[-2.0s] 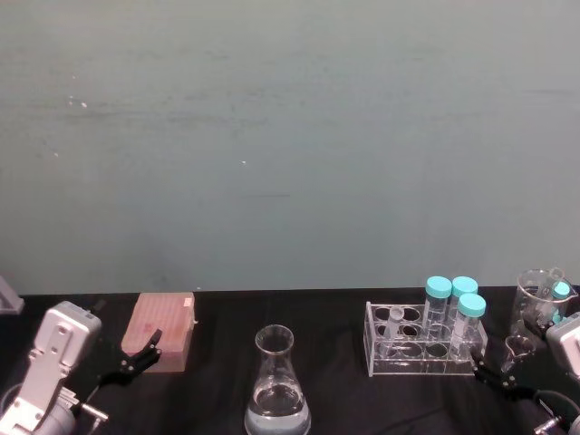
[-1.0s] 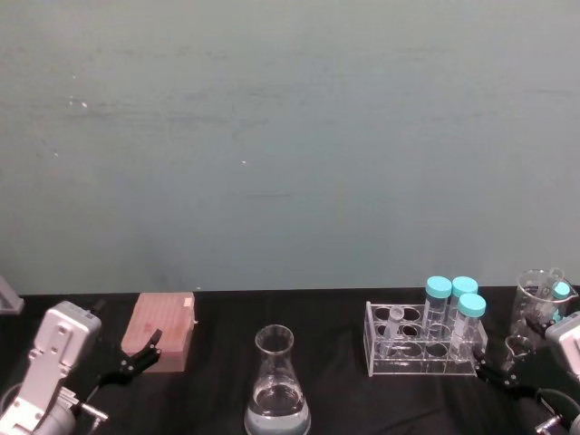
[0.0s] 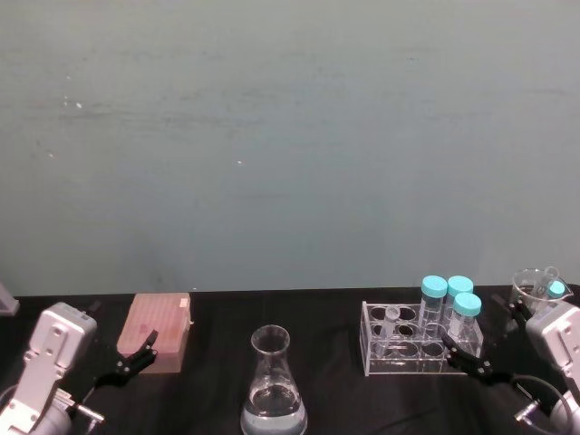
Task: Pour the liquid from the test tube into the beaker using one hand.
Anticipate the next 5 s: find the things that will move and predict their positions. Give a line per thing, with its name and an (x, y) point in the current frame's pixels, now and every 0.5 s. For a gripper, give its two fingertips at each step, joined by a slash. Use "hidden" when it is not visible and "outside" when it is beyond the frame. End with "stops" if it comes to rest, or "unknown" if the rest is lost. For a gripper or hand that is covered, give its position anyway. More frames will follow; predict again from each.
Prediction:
right gripper: (444, 337)/(495, 297) (419, 335)/(467, 293) (394, 332)/(440, 289) (372, 330)/(416, 286) (361, 329)/(405, 286) (355, 319)/(399, 280) (351, 316)/(395, 281) (356, 309)/(401, 276) (365, 308)/(410, 278) (370, 311)/(416, 283) (370, 316)/(416, 288)

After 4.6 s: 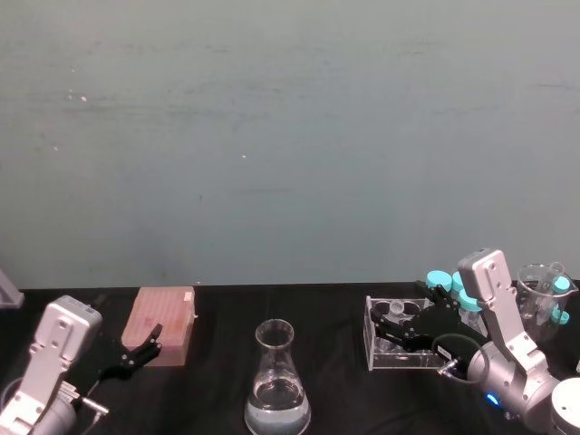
right gripper: (372, 312)/(417, 284) (370, 317)/(415, 289) (369, 322)/(414, 293) (366, 324)/(412, 296) (364, 325)/(409, 297) (362, 326)/(407, 297) (360, 324)/(404, 295) (360, 324)/(404, 295) (357, 323)/(401, 295) (365, 317)/(399, 305) (373, 318)/(394, 312)

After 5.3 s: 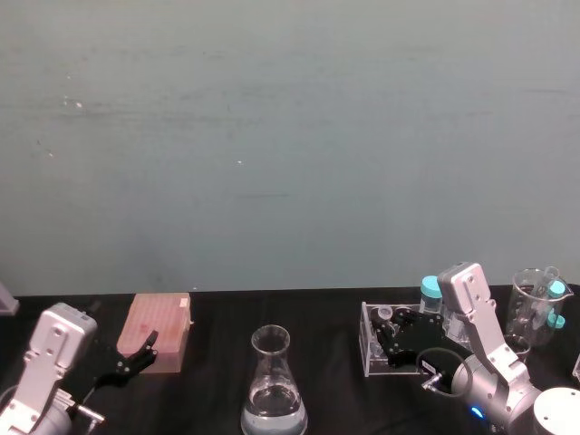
small clear test tube: (381, 334) (381, 334) (382, 330) (389, 317) (394, 304) (396, 291) (398, 278) (395, 270) (389, 269) (380, 272) (366, 278)
right gripper: (374, 319)/(393, 314) (374, 319)/(393, 314) (375, 314)/(395, 311) (384, 301)/(403, 298) (390, 289)/(408, 285) (391, 277)/(410, 272) (393, 265)/(411, 259) (387, 257)/(405, 249) (374, 256)/(392, 245) (361, 260)/(378, 247) (343, 267)/(359, 254)

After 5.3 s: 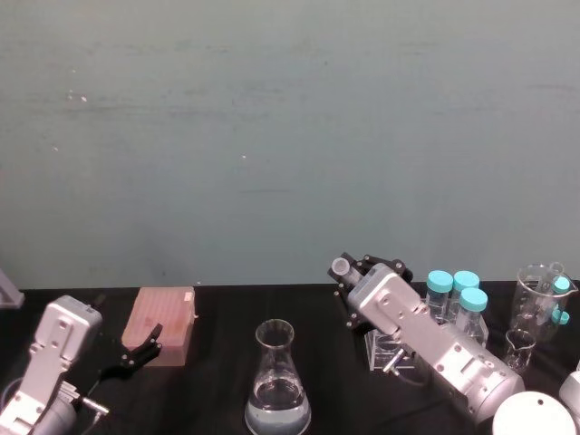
small clear test tube: (358, 282) (345, 283) (332, 285) (319, 286) (316, 284) (312, 286) (308, 289) (302, 291) (293, 293) stops
right gripper: (333, 272)/(347, 258) (319, 275)/(333, 261) (306, 279)/(319, 263) (293, 283)/(304, 266) (291, 283)/(302, 266) (290, 287)/(297, 269) (287, 292)/(293, 273) (283, 296)/(287, 277) (276, 300)/(278, 280) stops

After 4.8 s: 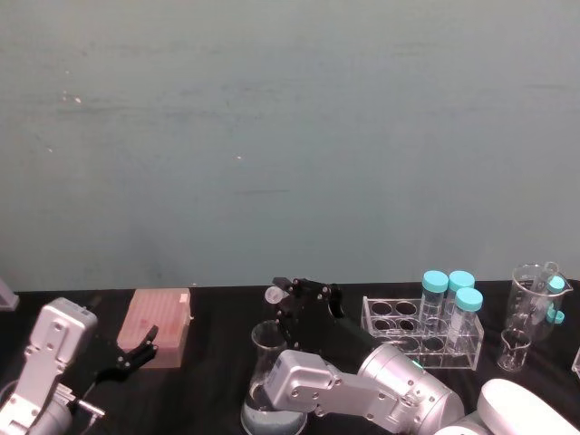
small clear test tube: (291, 292) (292, 290) (294, 289) (293, 288) (292, 286) (292, 285) (291, 286) (293, 285) (294, 279) (295, 272) (297, 267)
right gripper: (276, 301)/(277, 281) (278, 301)/(278, 281) (283, 303)/(280, 284) (284, 302)/(280, 284) (284, 303)/(279, 285) (285, 304)/(278, 286) (285, 304)/(277, 287) (286, 303)/(278, 286) (288, 296)/(279, 281) (289, 290)/(280, 275) (291, 285)/(283, 270)

